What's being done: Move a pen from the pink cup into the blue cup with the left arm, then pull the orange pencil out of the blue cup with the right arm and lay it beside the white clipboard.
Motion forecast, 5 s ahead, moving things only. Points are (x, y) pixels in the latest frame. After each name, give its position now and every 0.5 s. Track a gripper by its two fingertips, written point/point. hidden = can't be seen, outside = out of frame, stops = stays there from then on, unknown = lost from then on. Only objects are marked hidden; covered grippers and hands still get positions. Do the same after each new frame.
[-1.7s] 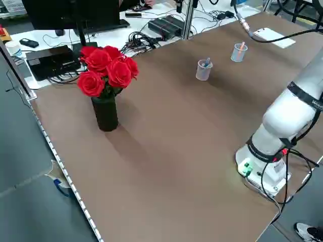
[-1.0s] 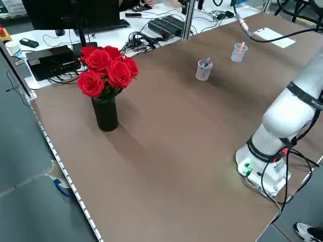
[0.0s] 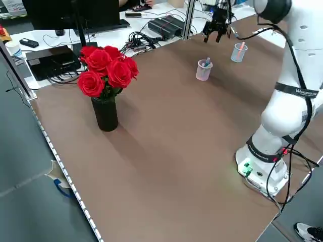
blue pen: (205, 68) (205, 68) (205, 68) (205, 68) (205, 68) (205, 68) (205, 67) (208, 60) (222, 44) (236, 28) (245, 25)
left gripper: (205, 42)/(218, 42) (205, 51)/(215, 51) (205, 58)/(213, 58) (205, 58)/(211, 58) (205, 59)/(209, 58) (205, 59)/(208, 59) (205, 58)/(207, 58) (208, 51)/(211, 51) (222, 34)/(225, 34) (237, 17)/(239, 18) (246, 15)/(248, 15)

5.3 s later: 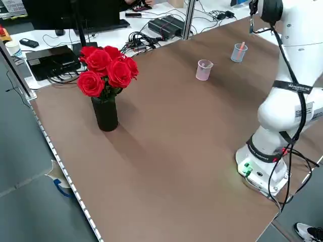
blue pen: (251, 24) (245, 34) (240, 43) (237, 50) stops
left gripper: (251, 14)/(253, 14) (245, 24)/(247, 24) (240, 31)/(243, 31) (239, 33)/(244, 34) (227, 25)/(232, 27) (214, 18)/(220, 19) (197, 11)/(205, 11) (182, 7)/(194, 5) (182, 10)/(196, 7) (183, 14)/(198, 10) (180, 12)/(196, 8)
right gripper: outside outside outside outside outside outside outside (257, 21)/(260, 22) (251, 30)/(253, 31) (244, 38)/(247, 40) (243, 40)/(246, 42)

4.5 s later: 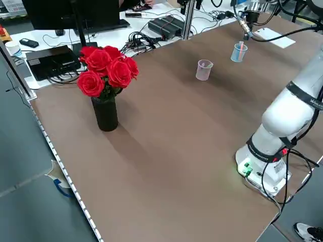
orange pencil: (240, 51) (240, 51) (241, 51) (241, 51) (241, 51) (241, 51) (241, 51) (241, 51) (242, 48) (244, 43) (253, 28)
right gripper: (244, 38)/(247, 40) (243, 40)/(246, 42) (242, 42)/(245, 44) (242, 42)/(244, 44) (242, 42)/(244, 44) (242, 42)/(244, 43) (242, 42)/(244, 43) (242, 42)/(244, 43) (243, 40)/(245, 41) (246, 34)/(248, 35) (254, 19)/(256, 20)

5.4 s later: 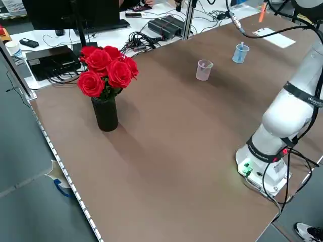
orange pencil: (262, 13) (269, 24) (274, 34) (268, 38) (264, 41) (261, 43) stops
right gripper: (264, 2)/(266, 3) (269, 15)/(271, 16) (272, 27)/(274, 28) (266, 31)/(268, 32) (260, 35)/(262, 36) (254, 39)/(256, 40) (253, 38)/(255, 40) outside outside outside outside

